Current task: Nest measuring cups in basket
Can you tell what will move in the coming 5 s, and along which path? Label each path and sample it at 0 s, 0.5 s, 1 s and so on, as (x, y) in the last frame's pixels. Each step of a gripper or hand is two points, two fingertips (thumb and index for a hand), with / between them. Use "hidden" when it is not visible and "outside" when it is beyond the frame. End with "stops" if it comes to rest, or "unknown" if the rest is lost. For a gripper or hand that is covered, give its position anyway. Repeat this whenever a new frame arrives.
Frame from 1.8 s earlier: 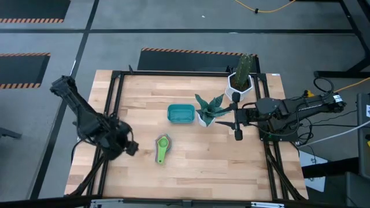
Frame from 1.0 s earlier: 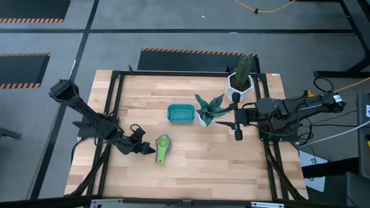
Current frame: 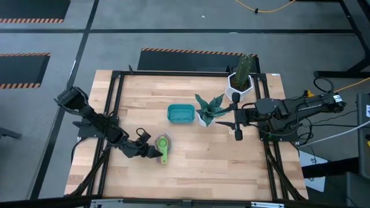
stack of colorful measuring cups: (164, 147) (164, 147) (164, 147) (165, 147) (165, 146) (165, 146) (165, 146) (165, 146) (171, 146) (178, 130) (180, 122)
human hand: outside outside outside outside outside outside outside outside outside (5, 25)/(2, 29) (25, 24)/(23, 28)
robot's left gripper: (159, 154)/(163, 155) (160, 154)/(164, 155) (167, 156)/(170, 155) (169, 152)/(171, 152) (169, 152)/(171, 151) (169, 152)/(171, 151) (169, 152)/(171, 152) (170, 152)/(171, 152) (174, 152)/(175, 152) (186, 140)/(186, 140) (187, 128)/(187, 128)

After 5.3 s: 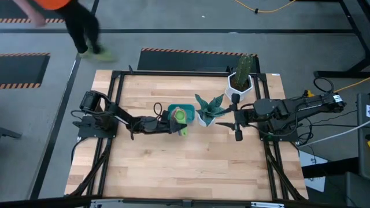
stack of colorful measuring cups: (180, 120) (177, 119) (173, 120) stops
teal plastic basket: (181, 113) (180, 115) (179, 118) (179, 120) (177, 120) stops
human hand: (46, 22)/(43, 26) (115, 20)/(112, 24) (179, 21)/(176, 24) (216, 26)/(212, 29) (277, 48)/(272, 52) (332, 63)/(326, 65) outside outside outside outside outside
robot's left gripper: (187, 126)/(187, 125) (186, 124)/(186, 124) (179, 124)/(180, 124) (181, 126)/(181, 125) (179, 129)/(180, 128) stops

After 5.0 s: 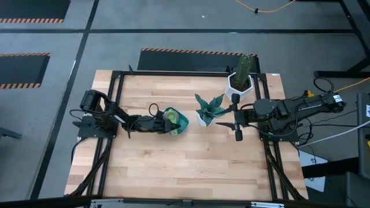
robot's left gripper: (177, 128)/(181, 126) (177, 126)/(181, 124) (176, 128)/(180, 125) (172, 128)/(178, 125) (169, 129)/(175, 126) (166, 133)/(173, 131) (162, 130)/(168, 130) (163, 122)/(165, 124) (159, 113)/(157, 126) (144, 102)/(146, 114) (146, 107)/(147, 119)

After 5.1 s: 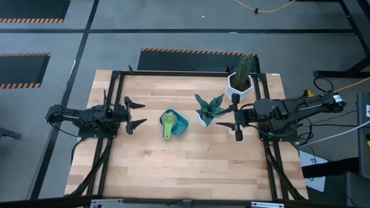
robot's right gripper: (216, 123)/(215, 115) (232, 117)/(231, 109) (255, 114)/(253, 106) (250, 119)/(249, 111) (241, 120)/(241, 113) (237, 112)/(238, 105) (232, 117)/(233, 110) (232, 119)/(232, 112) (232, 121)/(232, 114) (232, 124)/(232, 117) (232, 124)/(232, 117)

